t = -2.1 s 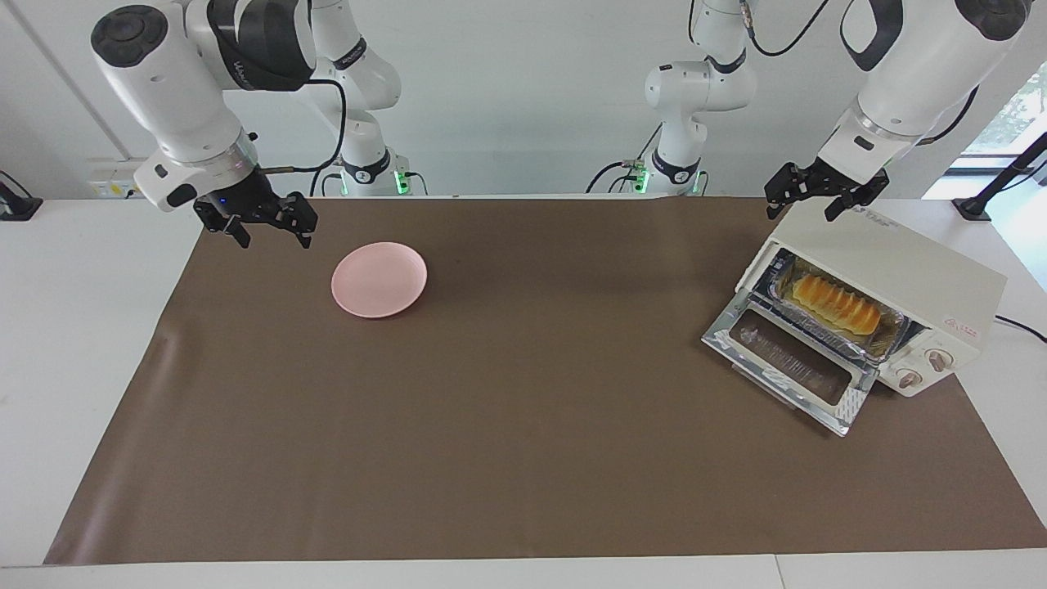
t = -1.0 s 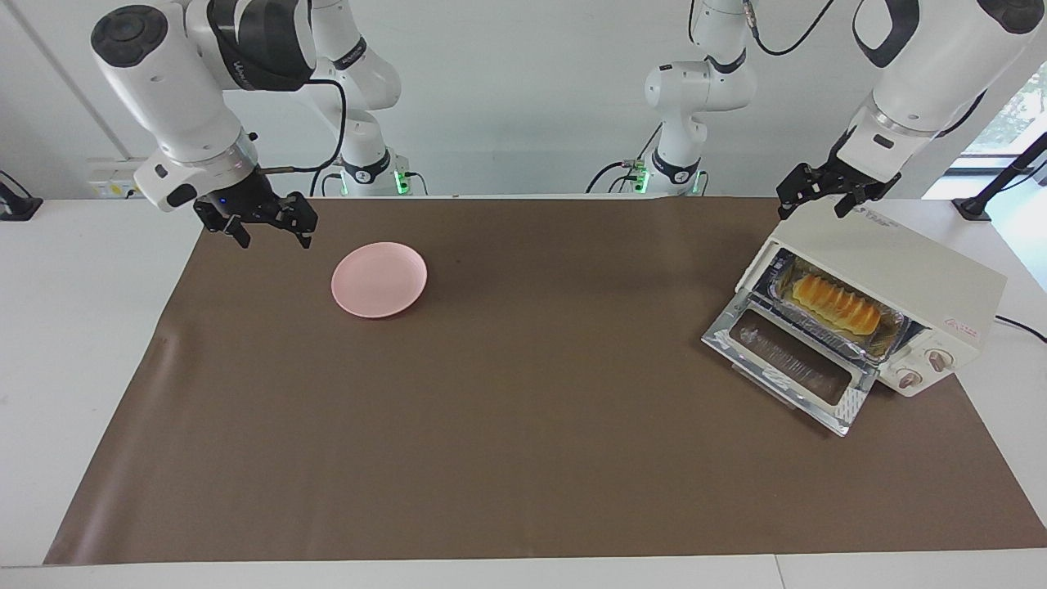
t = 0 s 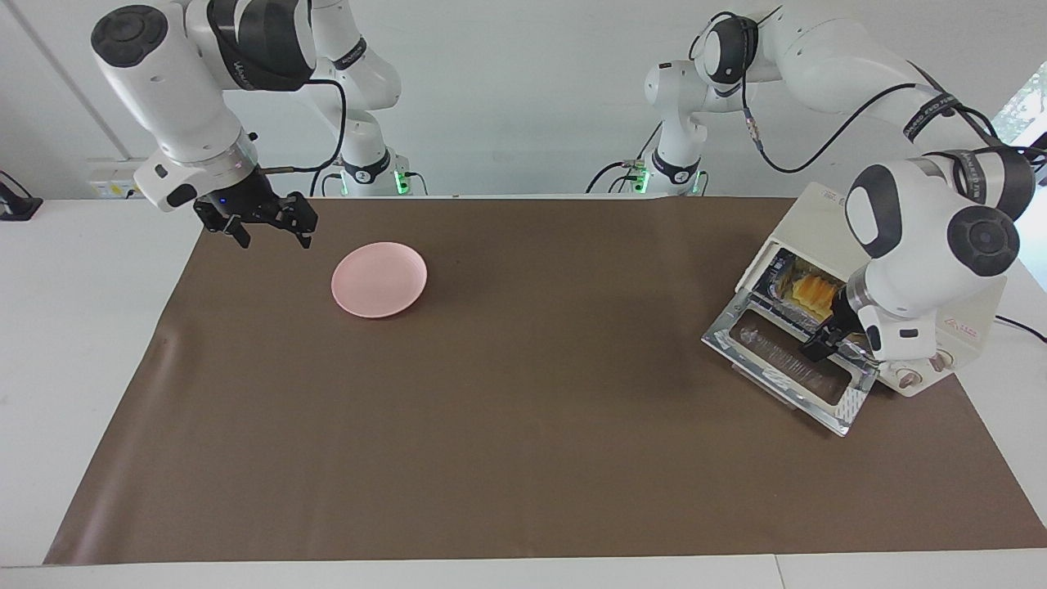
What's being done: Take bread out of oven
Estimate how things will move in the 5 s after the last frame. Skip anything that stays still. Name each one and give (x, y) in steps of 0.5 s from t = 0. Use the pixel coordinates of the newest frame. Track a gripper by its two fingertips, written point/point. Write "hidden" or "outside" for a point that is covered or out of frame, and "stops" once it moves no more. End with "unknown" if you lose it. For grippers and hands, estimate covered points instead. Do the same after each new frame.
foil tray: (836, 306) (836, 306) (836, 306) (836, 306) (836, 309) (834, 320) (754, 331) (705, 328) (664, 324) (592, 311) (549, 296)
golden bread loaf: (836, 304) (836, 304) (836, 304) (836, 305) (835, 307) (831, 317) (757, 330) (710, 331) (670, 329) (592, 316) (550, 300)
robot's left gripper: (809, 349)/(839, 312) (796, 364)/(823, 326) (796, 355)/(824, 318) (791, 353)/(816, 320) (799, 345)/(811, 330) (802, 343)/(803, 343) (715, 349)/(716, 348) (671, 345)/(671, 345) (624, 341)/(625, 340) (548, 317)/(549, 317) (509, 295)/(509, 295)

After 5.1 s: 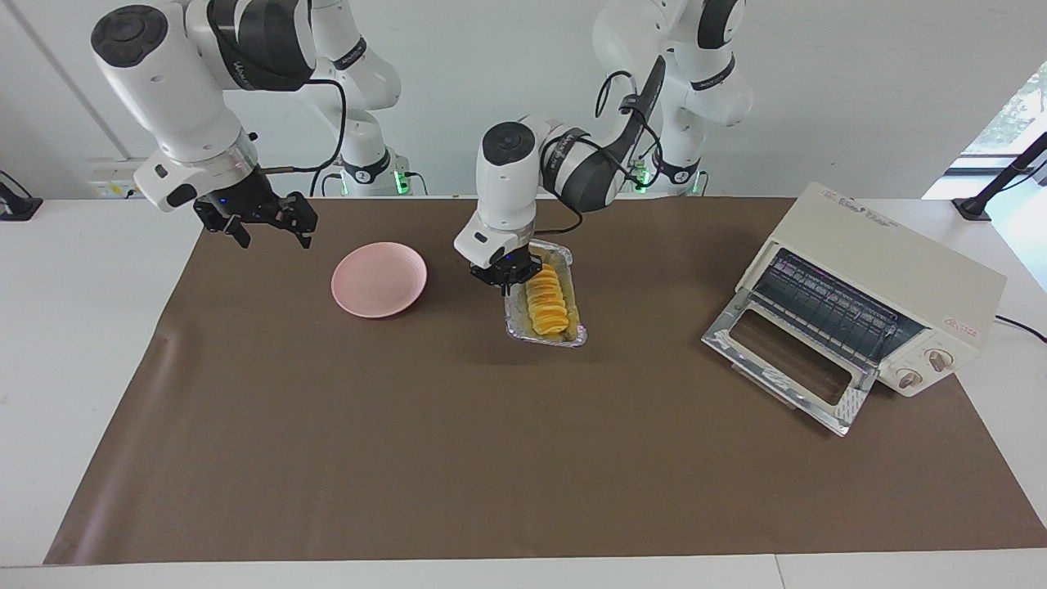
foil tray: (543, 294) (518, 293) (509, 292) stops
golden bread loaf: (545, 298) (524, 297) (517, 297) stops
robot's left gripper: (504, 294)/(505, 294) (486, 296)/(486, 296) (474, 295)/(478, 295) (464, 313)/(505, 307) (546, 320)/(595, 308) (689, 303)/(739, 293) (767, 269)/(817, 262) (762, 230)/(811, 228) (747, 219)/(798, 220) (761, 226)/(813, 227) (762, 227)/(814, 227)
robot's right gripper: (249, 243)/(305, 243) (249, 243)/(305, 243) (249, 243)/(305, 243) (249, 243)/(305, 243) (249, 243)/(305, 243) (249, 243)/(305, 243) (249, 243)/(305, 243) (249, 243)/(305, 243) (249, 243)/(305, 243) (248, 232)/(305, 231) (308, 262)/(362, 259)

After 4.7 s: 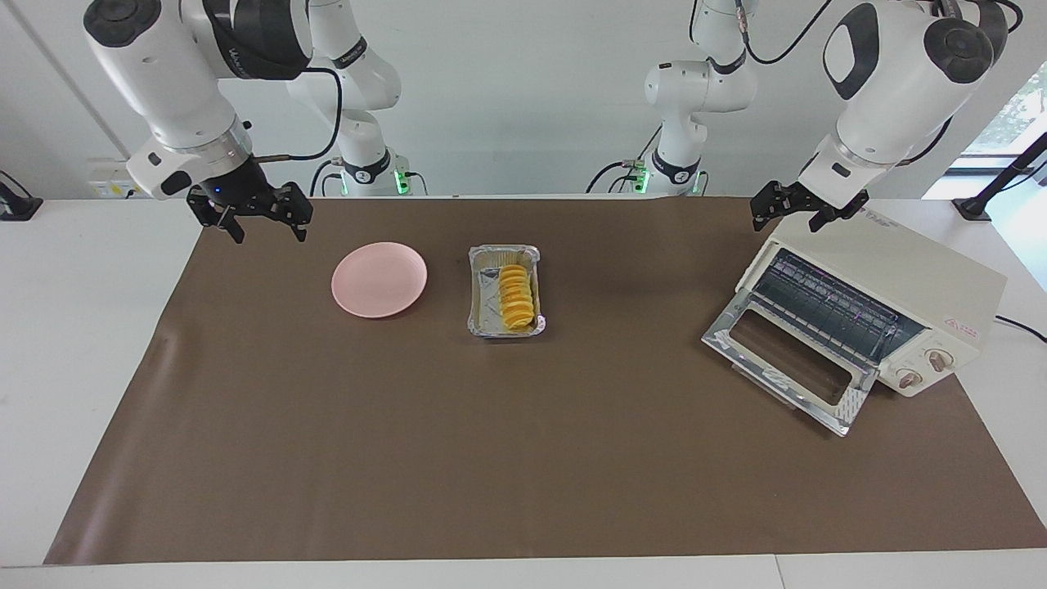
foil tray: (505, 291) (505, 291) (505, 291) (505, 291) (505, 291) (505, 291) (505, 296) (447, 319) (358, 347) (353, 350) (351, 353)
golden bread loaf: (515, 296) (515, 296) (515, 296) (515, 296) (515, 296) (515, 296) (514, 302) (458, 327) (371, 355) stops
robot's right gripper: (244, 239)/(301, 238) (357, 269)/(408, 266) (436, 297)/(483, 296) (453, 297)/(497, 297) (460, 293)/(502, 293) (468, 295)/(491, 296) (478, 294)/(479, 294) (420, 322)/(421, 322) (325, 342)/(325, 342) (325, 345)/(326, 345) (299, 347)/(334, 347)

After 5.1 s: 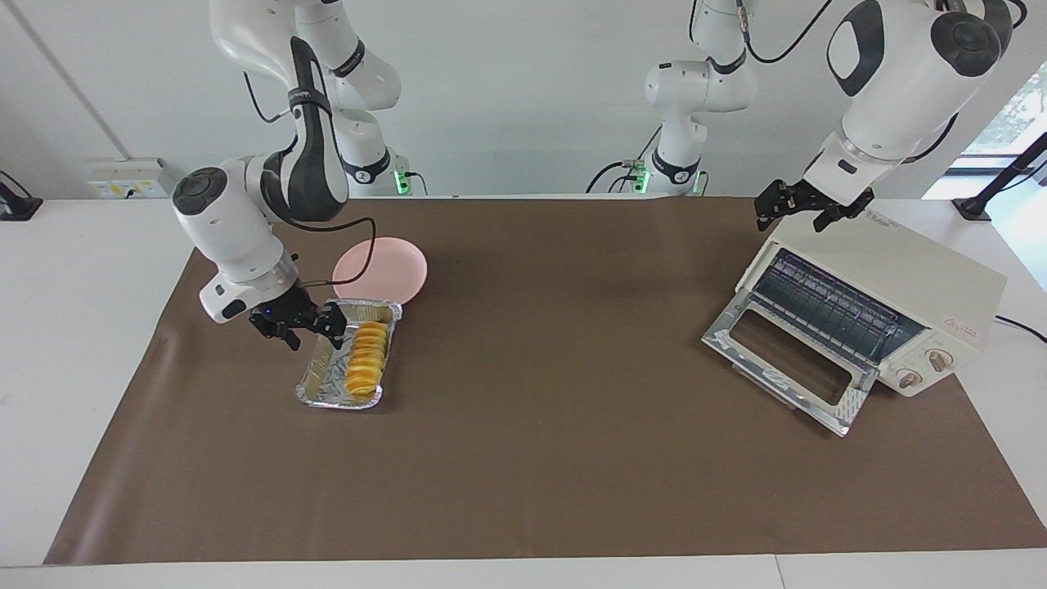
golden bread loaf: (366, 358) (366, 358) (365, 358) (363, 358) (355, 348) (361, 308) (378, 261) (379, 252) (378, 262) stops
robot's right gripper: (300, 347)/(341, 345) (326, 353)/(370, 351) (335, 353)/(372, 351) (353, 355)/(362, 354) (351, 350)/(354, 350) (345, 294)/(349, 294) (374, 247)/(378, 247) (375, 244)/(378, 244) (375, 256)/(378, 256) (374, 259)/(380, 259) (351, 259)/(390, 257)

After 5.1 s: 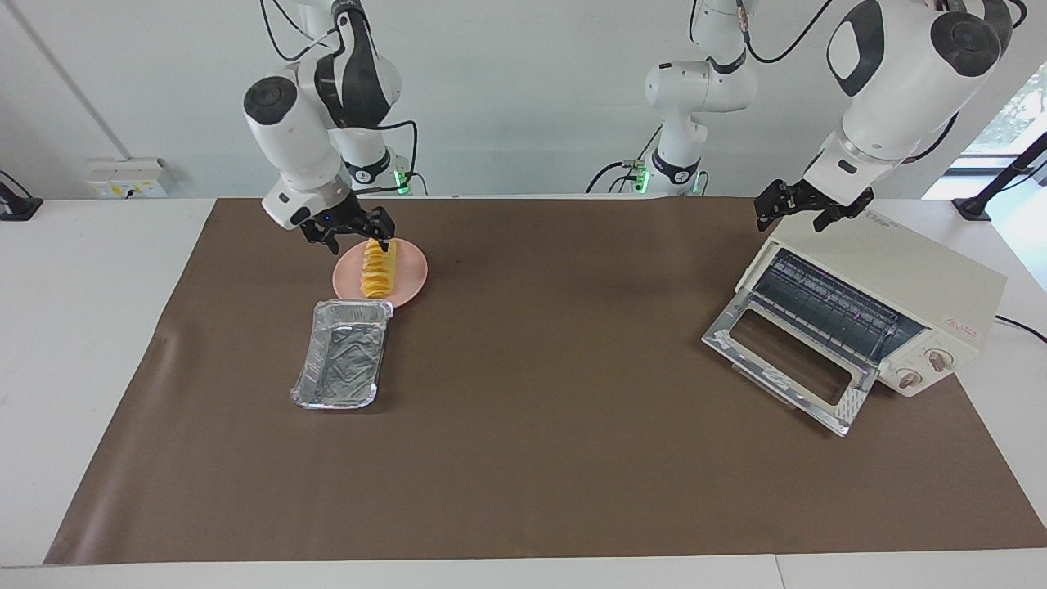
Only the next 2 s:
robot's right gripper: (339, 252)/(384, 249) (258, 222)/(311, 224) (239, 230)/(294, 233) stops

